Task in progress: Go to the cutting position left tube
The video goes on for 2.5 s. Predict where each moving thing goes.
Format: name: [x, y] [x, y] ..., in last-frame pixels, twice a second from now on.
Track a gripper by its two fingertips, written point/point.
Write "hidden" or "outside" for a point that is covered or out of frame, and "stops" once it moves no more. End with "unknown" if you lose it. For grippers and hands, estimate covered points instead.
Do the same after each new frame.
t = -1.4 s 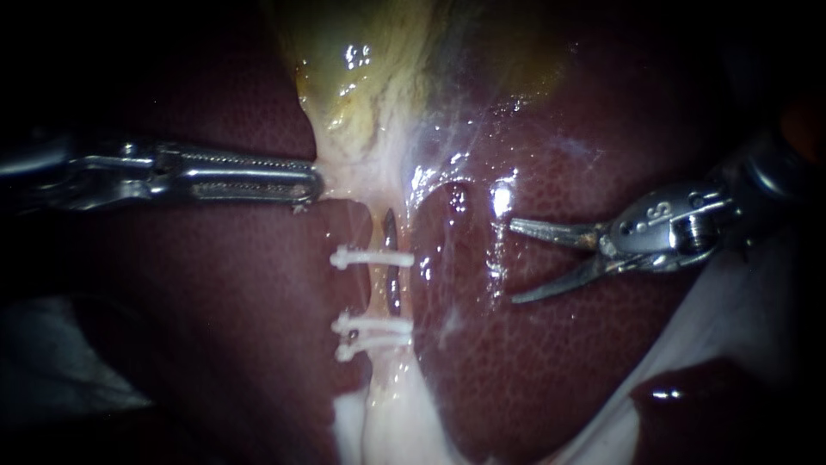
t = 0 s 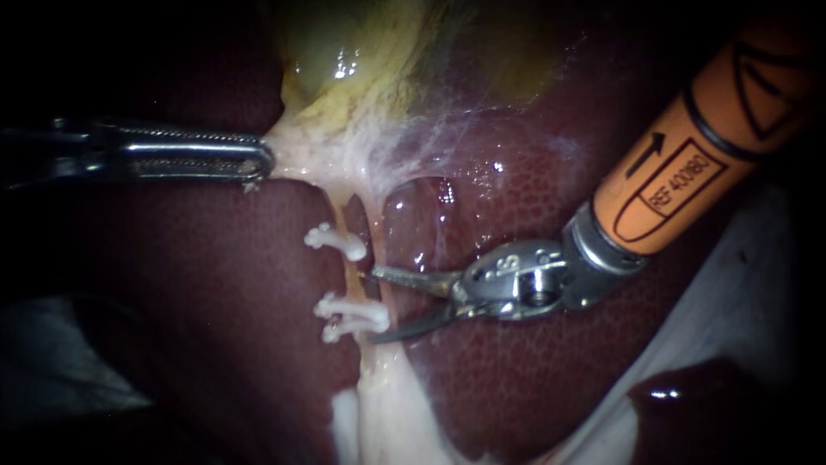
right gripper: [370, 271]/[366, 341] [348, 271]/[349, 339] [326, 270]/[332, 336] [303, 271]/[312, 335] [277, 274]/[280, 337] [252, 278]/[248, 340]

